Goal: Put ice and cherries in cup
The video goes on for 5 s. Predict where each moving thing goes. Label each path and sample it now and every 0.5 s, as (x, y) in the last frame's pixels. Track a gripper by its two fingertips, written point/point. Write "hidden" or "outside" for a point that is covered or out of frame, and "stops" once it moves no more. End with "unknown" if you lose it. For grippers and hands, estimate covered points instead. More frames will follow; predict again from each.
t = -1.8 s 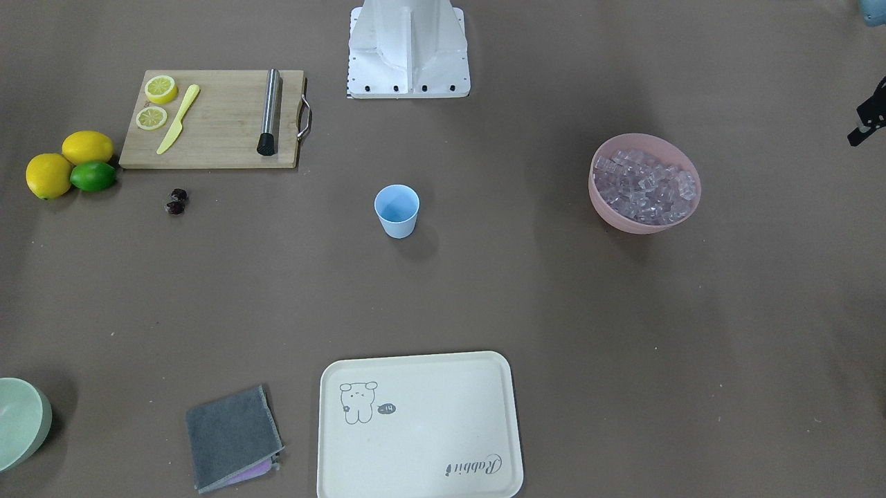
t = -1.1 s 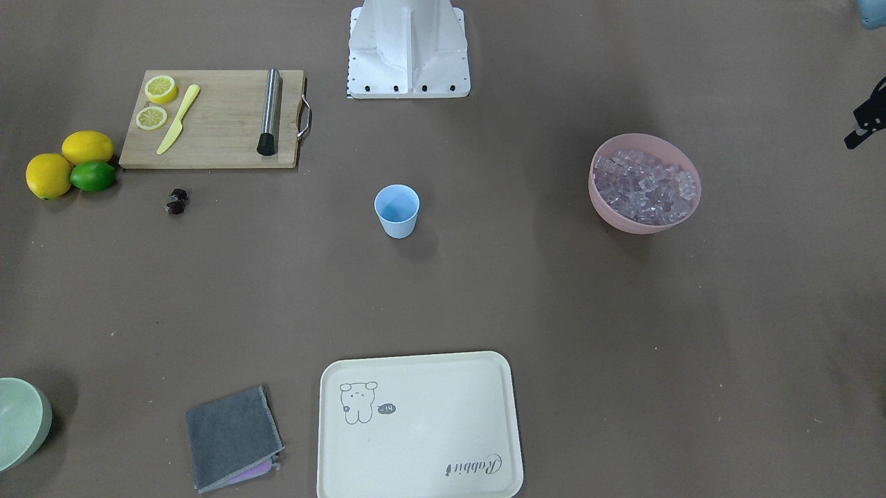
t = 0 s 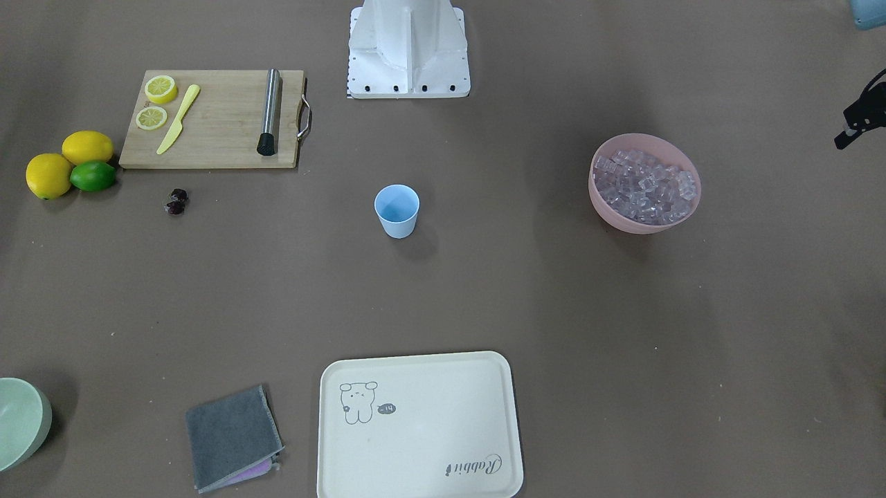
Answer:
robot's left gripper: outside/(839, 146) (878, 164)/(825, 151) (875, 167)/(822, 153) (851, 181)/(795, 163) (765, 180)/(713, 154) (689, 185)/(650, 161) (673, 191)/(648, 173) (663, 194)/(643, 179) (661, 192)/(640, 176) (654, 187)/(635, 172) (651, 188)/(635, 175)

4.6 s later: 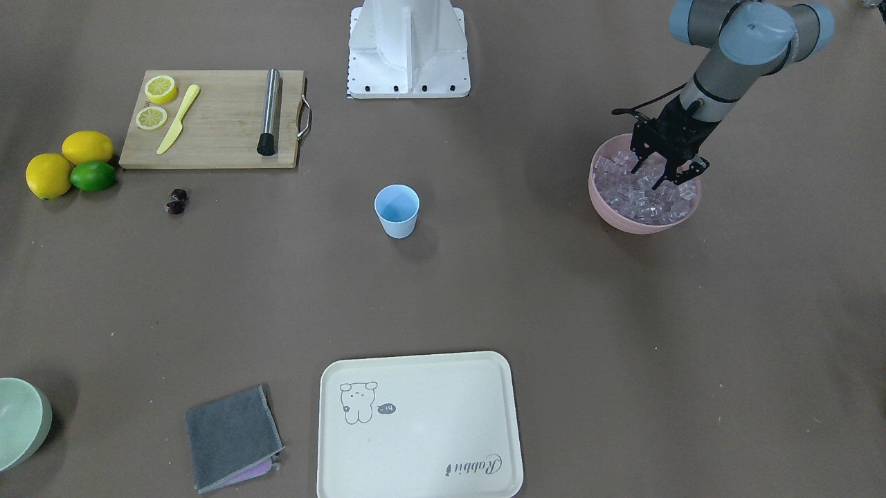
clear ice cube: (647, 183) (640, 175) (633, 168) (610, 162) (514, 166) (419, 171) (412, 185) (406, 200) (399, 214) stops
robot's left gripper: (654, 187)/(635, 172) (651, 188)/(635, 175) (650, 184)/(637, 174) (618, 170)/(604, 157) (509, 172)/(494, 159) (428, 179)/(411, 168) (396, 195)/(379, 185) (395, 203)/(377, 193) (403, 205)/(372, 188) (449, 197)/(402, 172) (564, 202)/(517, 174)

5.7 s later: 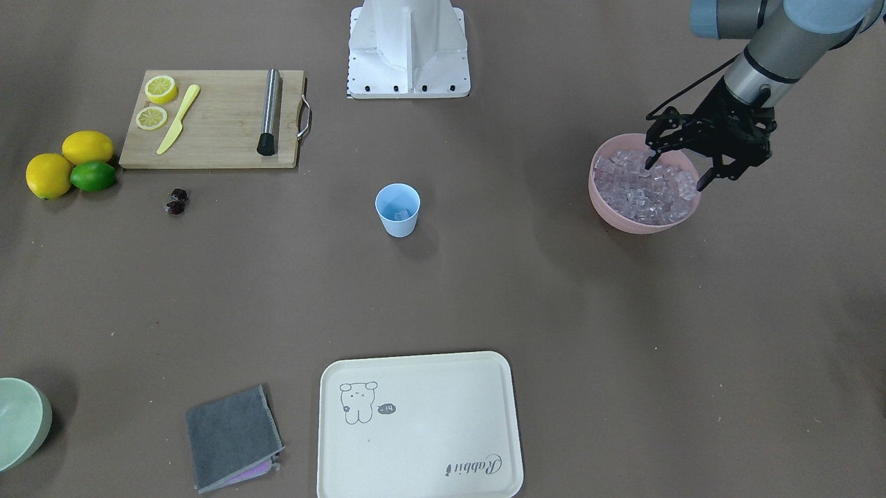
robot's left gripper: (693, 188)/(646, 168) (705, 189)/(657, 171) (704, 195)/(657, 178) (675, 196)/(632, 182) (664, 201)/(626, 189) (663, 209)/(619, 197) (659, 209)/(615, 200) (659, 211)/(616, 203) (654, 209)/(614, 202) (647, 208)/(621, 204) (637, 204)/(626, 202)

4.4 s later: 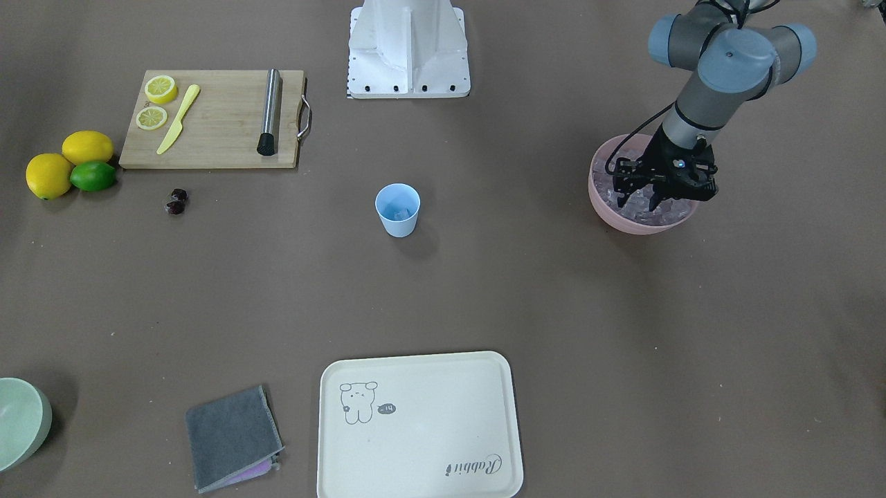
clear ice cube: (637, 203) (626, 197) (616, 190) (605, 183) (539, 180) (470, 176) (401, 173) (395, 192) (395, 213) stops
robot's left gripper: (651, 208)/(618, 203) (638, 205)/(627, 203) (638, 195)/(627, 193) (612, 189)/(600, 185) (517, 187)/(505, 183) (439, 180)/(427, 177) (401, 180)/(389, 178) (406, 191)/(387, 187) (438, 194)/(405, 187) (531, 165)/(496, 158) (590, 159)/(557, 159)

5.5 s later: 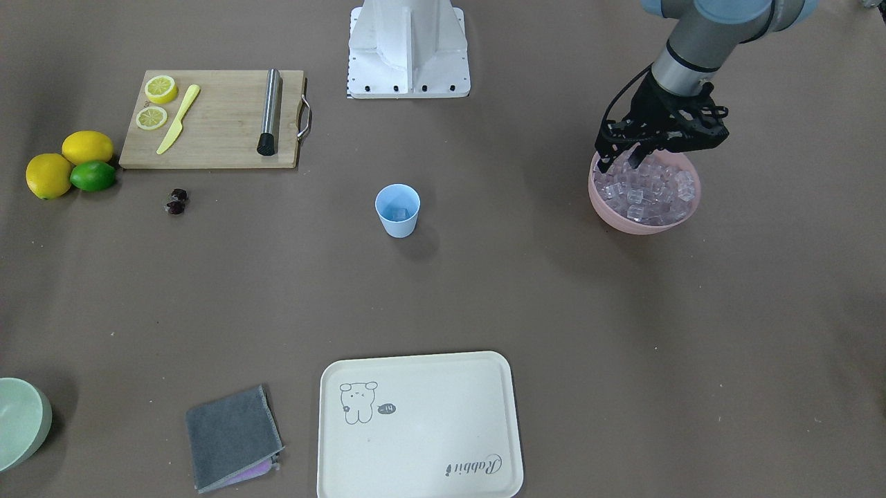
clear ice cube: (611, 192) (611, 192) (611, 192) (611, 192) (611, 192) (611, 192) (611, 189) (607, 184) (554, 173) (496, 176) (430, 195)
robot's left gripper: (629, 166)/(600, 170) (646, 178)/(618, 183) (641, 186)/(613, 192) (635, 190)/(610, 196) (633, 190)/(609, 196) (625, 184)/(602, 190) (620, 182)/(609, 185) (615, 176)/(606, 178) (587, 159)/(578, 160) (488, 164)/(478, 165) (415, 185)/(405, 187)
robot's right gripper: outside outside outside outside outside outside outside outside outside (44, 187)/outside (108, 199)/(55, 224)

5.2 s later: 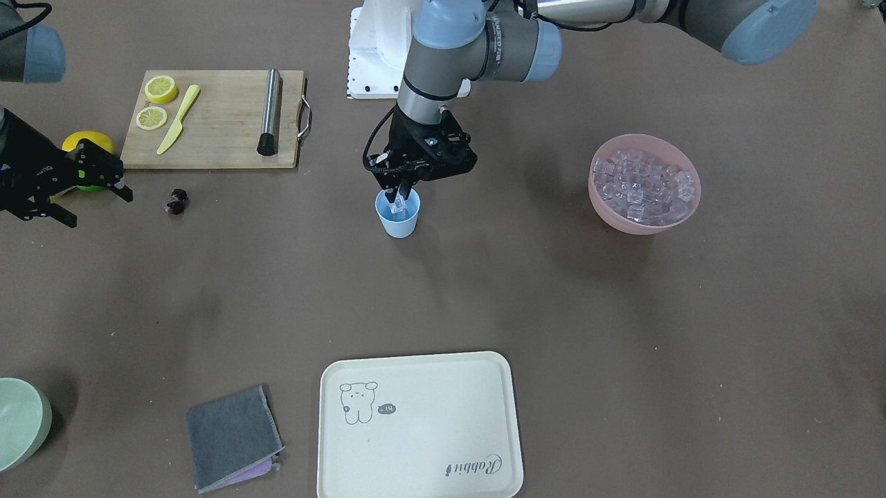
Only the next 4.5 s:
dark cherries: (177, 202) (177, 202) (177, 202) (178, 200) (179, 199) (185, 198) (193, 197) (258, 190) (330, 188) (406, 191)
robot's left gripper: (401, 196)/(391, 199) (407, 205)/(375, 209) (419, 206)/(370, 212) (420, 207)/(372, 213) (423, 209)/(375, 215) (465, 219)/(417, 224) (581, 204)/(533, 203) (675, 199)/(626, 196) (744, 196)/(695, 192) (785, 191)/(737, 186)
robot's right gripper: (130, 199)/(77, 222) (169, 203)/(120, 222) (183, 197)/(139, 211) (181, 199)/(153, 207) (174, 199)/(159, 203) (168, 199)/(167, 199) (178, 198)/(178, 198) (236, 195)/(236, 195) (335, 187)/(334, 188) (404, 192)/(403, 192)

